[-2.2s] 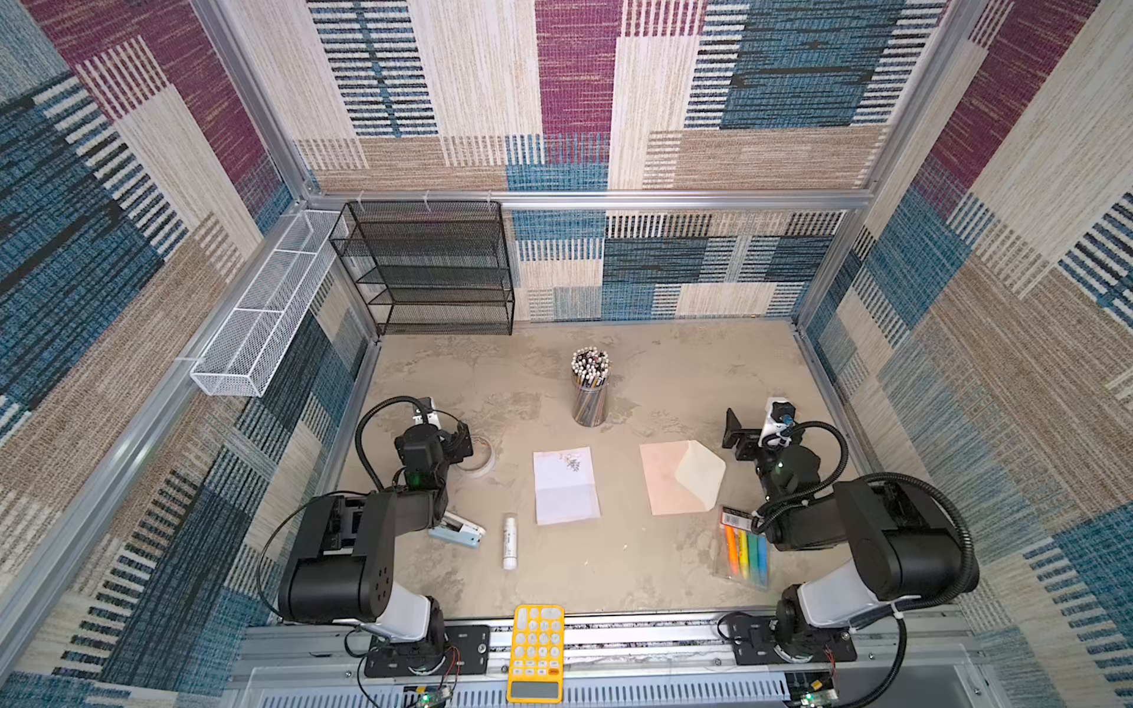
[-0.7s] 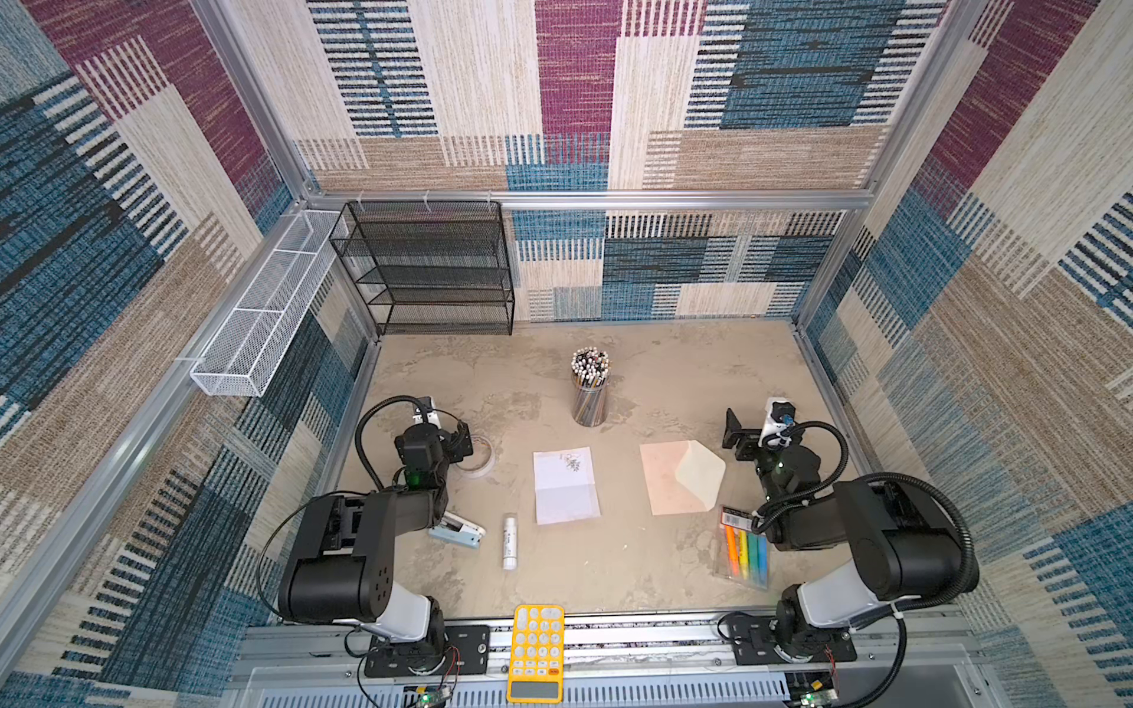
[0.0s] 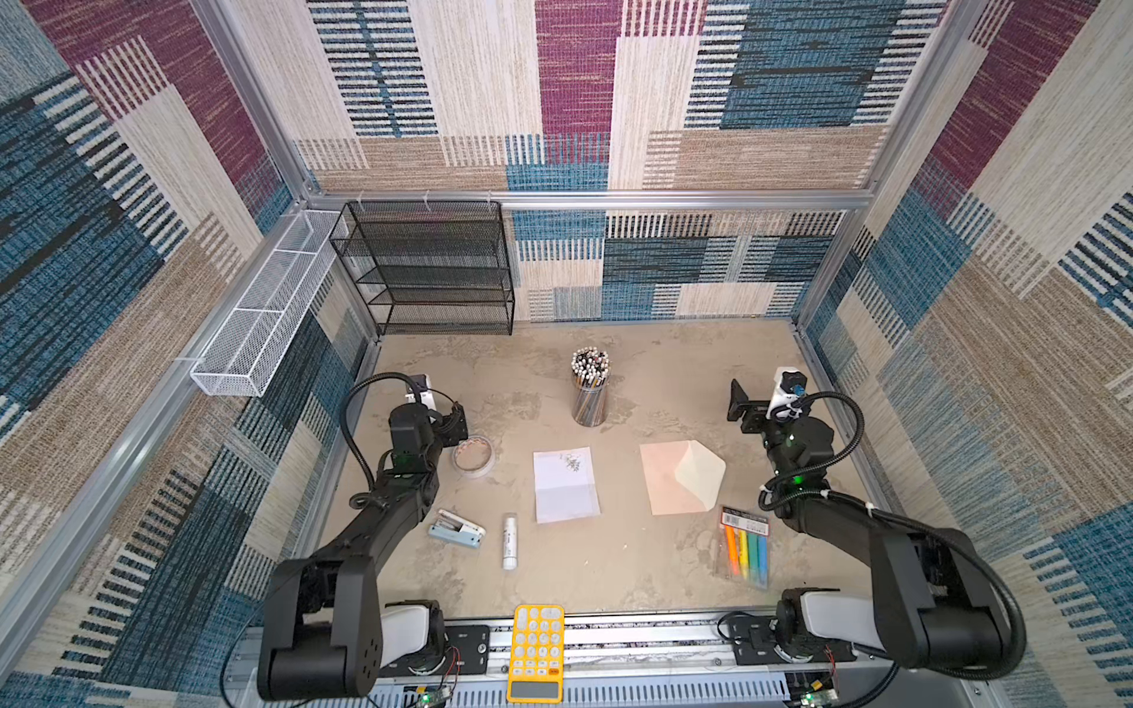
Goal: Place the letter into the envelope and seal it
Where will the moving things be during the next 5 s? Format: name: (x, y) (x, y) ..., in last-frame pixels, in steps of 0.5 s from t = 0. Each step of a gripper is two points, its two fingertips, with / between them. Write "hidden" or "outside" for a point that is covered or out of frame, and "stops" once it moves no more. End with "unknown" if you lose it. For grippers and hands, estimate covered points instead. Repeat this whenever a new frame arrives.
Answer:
white paper letter: (566, 485) (566, 485) (566, 485) (566, 485) (566, 485) (566, 485) (566, 485) (565, 484) (573, 470) (594, 452) (597, 455)
robot's left gripper: (413, 410)/(456, 404) (420, 408)/(453, 401) (494, 474)/(517, 465) (518, 498)/(540, 488) (522, 507)/(543, 496) (525, 509)/(545, 498) (526, 509)/(547, 497) (524, 507)/(545, 496) (510, 477)/(536, 473) (497, 449)/(528, 459) (506, 432)/(531, 445)
robot's right gripper: (736, 380)/(783, 381) (705, 382)/(735, 397) (629, 436)/(651, 461) (608, 474)/(628, 501) (602, 489)/(617, 510) (593, 496)/(608, 514) (588, 502)/(599, 514) (590, 503)/(592, 506) (592, 468)/(593, 468) (619, 464)/(619, 464) (625, 467)/(626, 466)

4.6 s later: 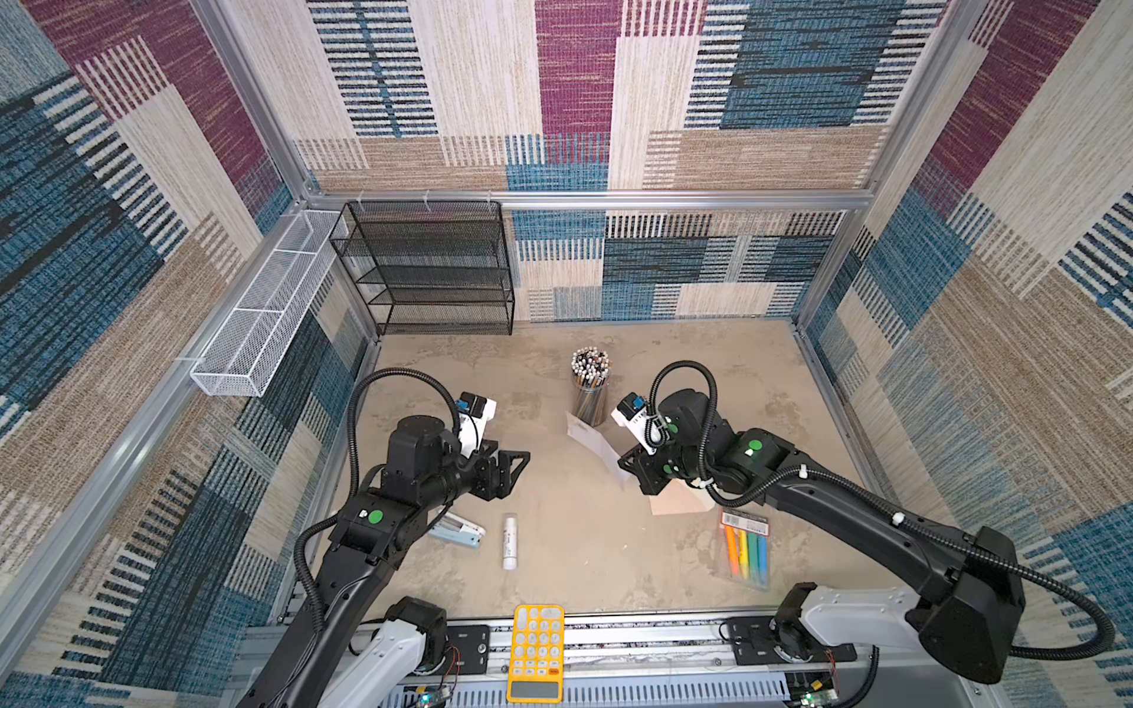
white paper letter: (598, 448) (596, 457) (589, 465) (576, 470) (566, 475) stops
robot's left gripper: (498, 445)/(529, 456) (506, 431)/(531, 445) (502, 429)/(524, 442) (521, 434)/(542, 451) (535, 445)/(556, 469) (541, 448)/(561, 475) (547, 439)/(566, 462) (555, 436)/(569, 455) (560, 446)/(569, 458) (565, 449)/(571, 457) (568, 454)/(568, 455)
robot's right gripper: (620, 464)/(620, 463) (628, 467)/(629, 466) (630, 466)/(630, 465) (615, 463)/(615, 462) (599, 450)/(599, 449) (592, 447)/(593, 446) (589, 451)/(589, 450) (587, 455)/(587, 454) (591, 458)/(591, 457) (590, 458)/(590, 457) (592, 464)/(597, 442)

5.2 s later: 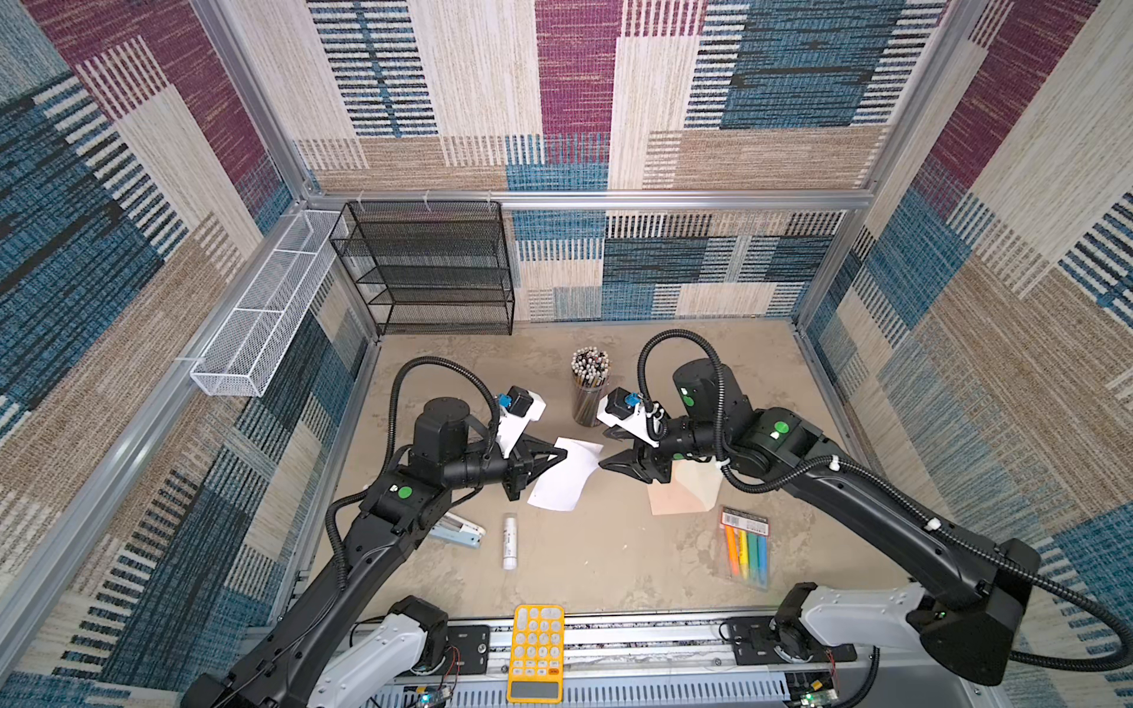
robot's left gripper: (565, 454)/(566, 455) (565, 457)/(565, 457) (568, 457)/(569, 458) (569, 457)/(571, 460) (577, 449)/(580, 456) (580, 454)/(584, 466) (577, 462)/(580, 473) (575, 469)/(576, 470) (572, 472)/(572, 473) (569, 475)/(570, 477) (562, 478)/(562, 480)
robot's right gripper: (601, 464)/(607, 435) (594, 467)/(596, 434) (581, 468)/(579, 441) (579, 462)/(579, 460) (582, 465)/(582, 464) (587, 465)/(587, 464) (589, 465)/(589, 464) (591, 463)/(591, 462) (593, 459)/(592, 458) (593, 452)/(593, 451) (592, 444)/(592, 443)

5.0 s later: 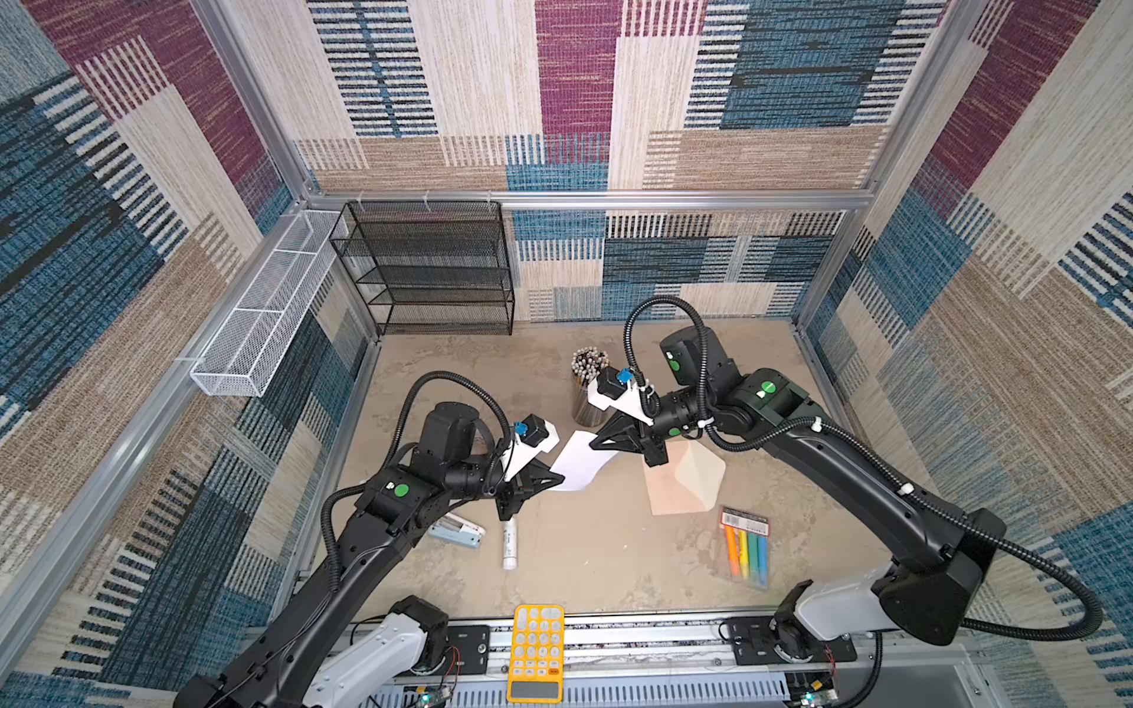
white paper letter: (581, 460) (581, 458) (581, 456) (581, 455) (579, 452) (573, 449) (566, 446) (557, 453) (551, 458) (548, 458) (542, 463)
robot's left gripper: (562, 478)/(562, 480) (556, 477)/(558, 482) (554, 478)/(555, 480) (552, 484)/(552, 485) (551, 483)/(552, 484) (544, 481)/(544, 482) (539, 480)/(539, 480) (541, 485)/(541, 485) (543, 485)/(543, 485) (535, 481)/(535, 481) (522, 494)/(531, 491)
robot's right gripper: (592, 444)/(592, 443) (592, 441)/(592, 440) (593, 440)/(593, 439) (595, 443)/(595, 442) (596, 449)/(601, 415) (603, 428)/(622, 381) (614, 410)/(646, 371) (624, 423)/(657, 390) (628, 426)/(662, 395) (637, 425)/(672, 395) (637, 424)/(672, 394)

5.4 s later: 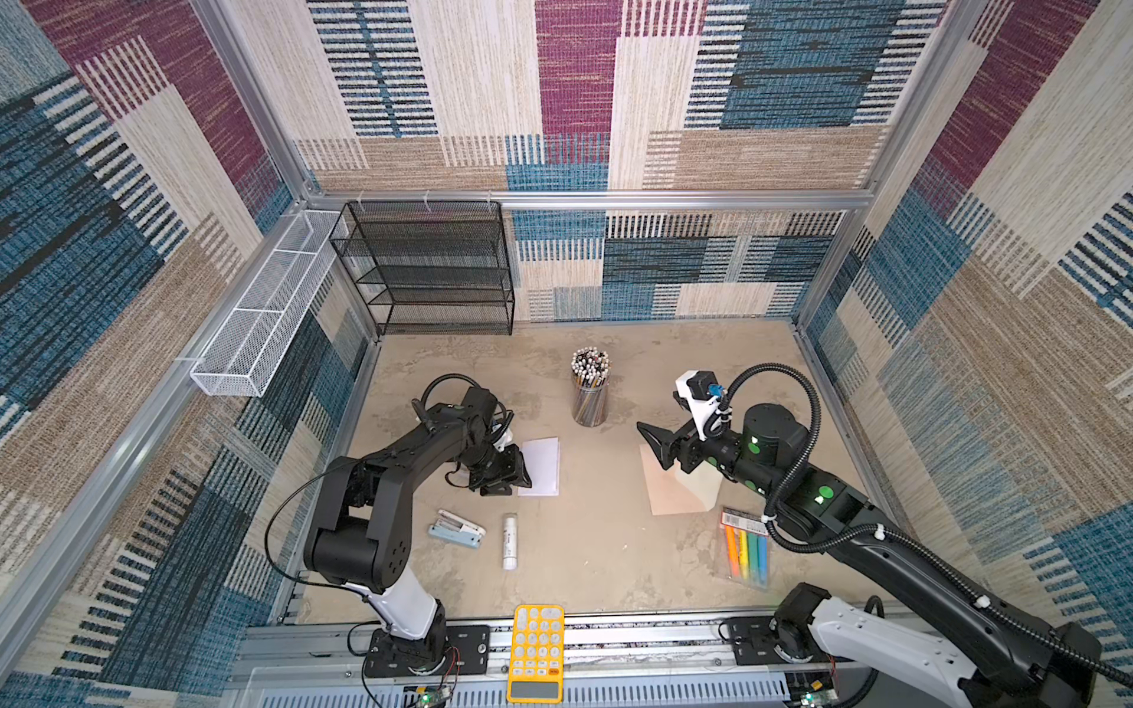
peach envelope: (682, 476) (682, 476) (682, 476) (682, 476) (682, 476) (682, 476) (680, 476) (677, 461) (645, 461) (624, 473) (607, 487)
robot's left gripper: (512, 492)/(531, 485) (505, 466)/(527, 461) (502, 441)/(521, 441) (532, 449)/(549, 452) (541, 446)/(557, 449) (537, 448)/(553, 451) (533, 449)/(549, 452) (524, 455)/(540, 459) (513, 464)/(529, 469) (506, 471)/(522, 476) (505, 474)/(522, 478)
robot's right gripper: (639, 424)/(674, 396) (638, 419)/(675, 394) (655, 405)/(693, 398) (703, 432)/(730, 444) (705, 458)/(729, 470) (707, 465)/(717, 469) (708, 469)/(711, 470) (703, 446)/(704, 447) (664, 443)/(664, 444) (636, 472)/(637, 473) (630, 472)/(631, 472)

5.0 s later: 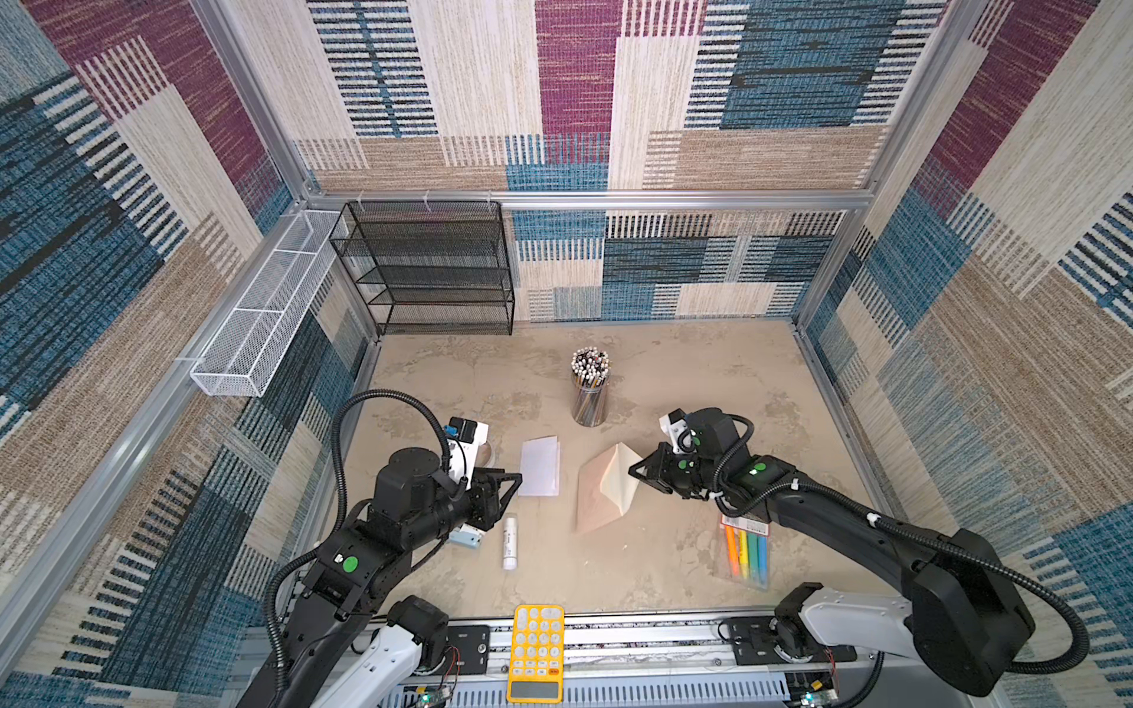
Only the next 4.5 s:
peach envelope: (607, 487) (618, 504) (625, 515) stops
robot's right gripper: (630, 472)/(631, 472) (649, 504)/(649, 504) (646, 509)/(664, 518) (643, 497)/(675, 508) (629, 450)/(658, 456) (583, 438)/(606, 445) (562, 455)/(584, 461) (543, 474)/(562, 479) (541, 471)/(548, 474) (549, 467)/(549, 467)

